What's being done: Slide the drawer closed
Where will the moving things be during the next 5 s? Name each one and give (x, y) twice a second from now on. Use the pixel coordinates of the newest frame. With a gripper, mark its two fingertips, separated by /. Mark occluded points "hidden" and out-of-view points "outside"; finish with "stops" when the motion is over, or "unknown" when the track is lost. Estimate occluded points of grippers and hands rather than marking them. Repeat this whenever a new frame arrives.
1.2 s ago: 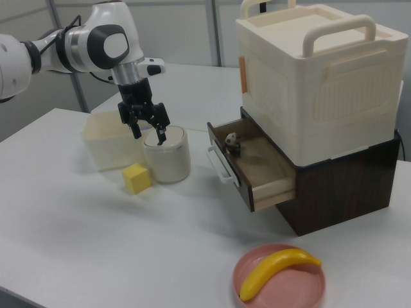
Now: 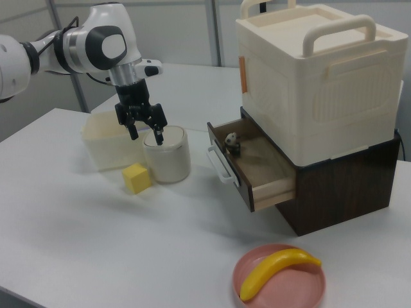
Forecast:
wooden drawer with white handle: (252, 163) (252, 163) (252, 163) (252, 163) (252, 163) (252, 163) (257, 162) (262, 161) (269, 159) (277, 157) (280, 156)
small panda toy: (232, 144) (232, 144) (232, 144) (232, 144) (232, 144) (232, 144) (237, 142) (243, 140) (250, 138) (256, 139) hidden
gripper: (162, 143)/(139, 141) (157, 143)/(133, 141) (156, 143)/(134, 141) (161, 143)/(141, 142) (182, 152)/(176, 150) (206, 153)/(204, 151) (214, 157)/(212, 155) (222, 158)/(220, 155) (241, 148)/(239, 145) (250, 142)/(248, 140) (260, 139)/(257, 137)

